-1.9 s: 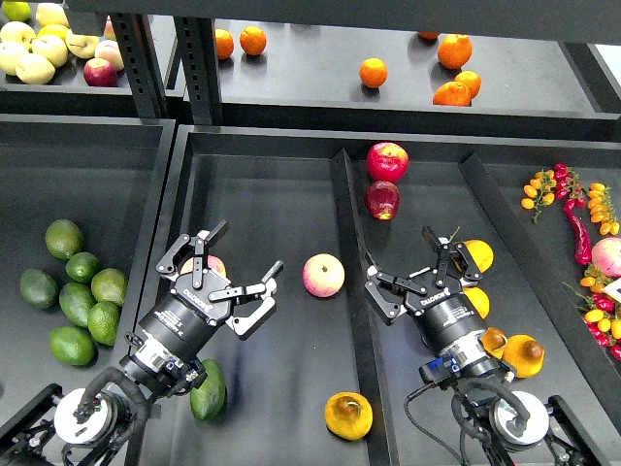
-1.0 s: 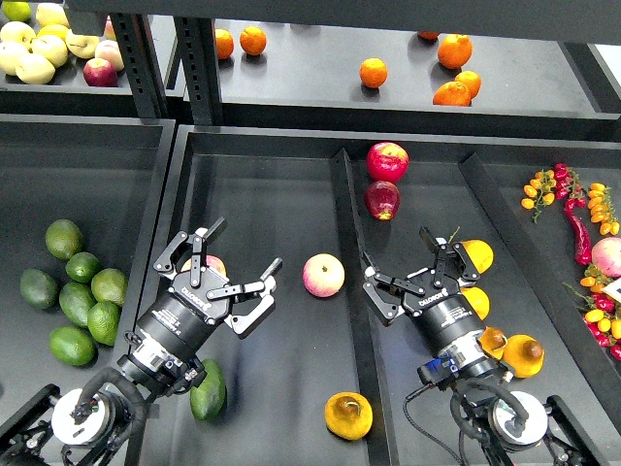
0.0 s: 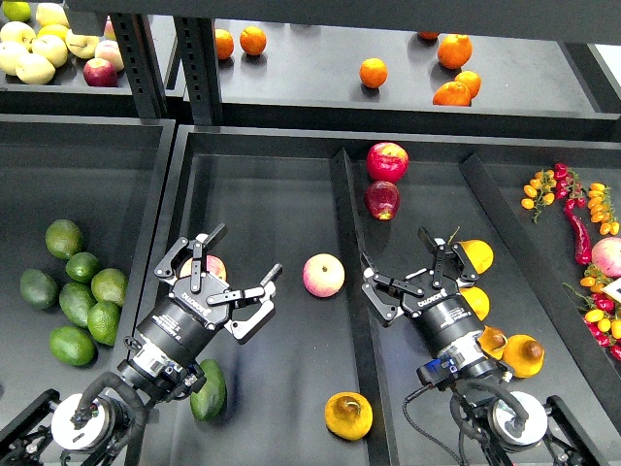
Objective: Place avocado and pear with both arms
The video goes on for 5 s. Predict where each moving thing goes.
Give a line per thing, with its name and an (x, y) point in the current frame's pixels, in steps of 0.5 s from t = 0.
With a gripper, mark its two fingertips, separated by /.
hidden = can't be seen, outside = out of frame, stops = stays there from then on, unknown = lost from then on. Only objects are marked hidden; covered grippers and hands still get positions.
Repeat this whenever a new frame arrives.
robot's left gripper: (234, 231)/(284, 269) (241, 235)/(289, 274) (271, 221)/(292, 284) (267, 277)/(239, 329) (221, 337)/(172, 361) (210, 345)/(159, 359) (223, 346)/(172, 356) (214, 347)/(163, 356) (228, 358)/(177, 365) (230, 369)/(179, 374) (231, 374)/(184, 379)
robot's right gripper: (418, 242)/(367, 263) (417, 243)/(366, 264) (416, 235)/(365, 257) (416, 210)/(364, 232) (414, 205)/(362, 228) (413, 195)/(361, 219) stops

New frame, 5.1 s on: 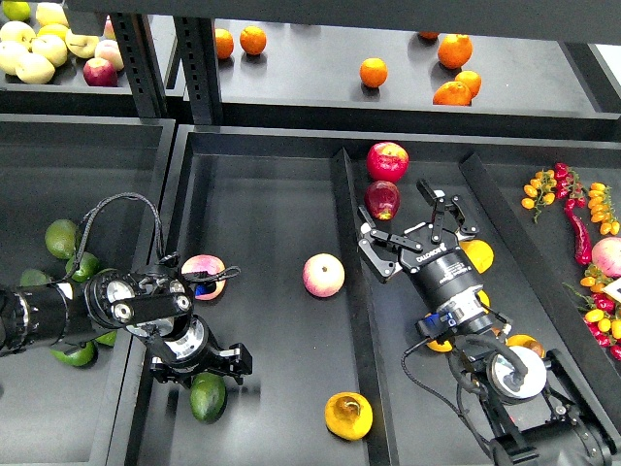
dark green avocado: (208, 391) (217, 395) (239, 387) (199, 280) (125, 282) (87, 293) (81, 295) (80, 290) (77, 293) (60, 310) (56, 314)
robot's left gripper: (232, 374)/(187, 379) (224, 388)/(207, 390) (242, 368)/(234, 371) (193, 269)/(185, 274) (92, 278)/(82, 285) (81, 288)/(59, 305) (90, 282)/(56, 307) (94, 270)/(52, 303) (88, 211)/(57, 254) (106, 182)/(108, 236) (150, 207)/(180, 251)
robot's right gripper: (416, 194)/(363, 217) (416, 194)/(363, 217) (417, 194)/(364, 217) (451, 177)/(394, 196) (454, 178)/(398, 195) (453, 183)/(398, 201) (453, 185)/(397, 203) (450, 190)/(394, 208) (435, 200)/(381, 220) (418, 224)/(366, 245) (409, 239)/(358, 261)

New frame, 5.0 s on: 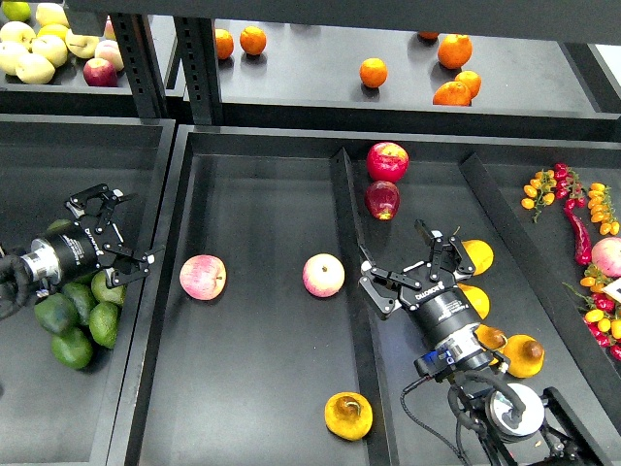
yellow pear: (348, 416) (348, 416) (348, 416) (348, 416) (348, 416) (348, 416) (348, 416) (348, 416) (348, 416) (347, 412) (361, 398)
robot's left gripper: (149, 206)/(178, 251) (161, 211)/(206, 242) (159, 220)/(204, 250) (185, 222)/(229, 253) (203, 222)/(246, 256) (207, 226)/(249, 260) stops
robot's right gripper: (409, 238)/(359, 260) (387, 251)/(340, 282) (387, 257)/(351, 302) (355, 274)/(342, 332) (357, 309)/(357, 366) (355, 348)/(362, 402) (351, 364)/(358, 414) (347, 376)/(353, 419) (347, 391)/(350, 419) (345, 403)/(346, 413) (335, 365)/(335, 374)

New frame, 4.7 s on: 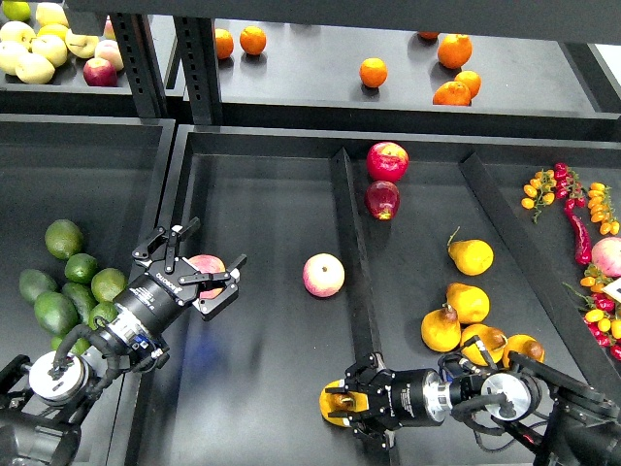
yellow pear: (343, 403) (377, 394) (410, 385) (440, 389) (455, 398) stops
robot's left gripper: (206, 225)/(248, 260) (213, 222)/(254, 257) (227, 202)/(266, 240) (224, 207)/(263, 244) (224, 208)/(263, 244) (225, 207)/(264, 244) (225, 207)/(264, 244) (222, 192)/(262, 229) (211, 186)/(252, 220) (195, 198)/(238, 228) (202, 203)/(246, 234)
robot's right gripper: (343, 402)/(344, 410) (347, 334)/(346, 343) (401, 355)/(400, 365) (438, 374)/(437, 386) (457, 385)/(455, 405) (459, 372)/(455, 413) (458, 310)/(446, 355) (426, 223)/(388, 262) (425, 203)/(380, 232) (421, 235)/(374, 261) (420, 249)/(371, 271)

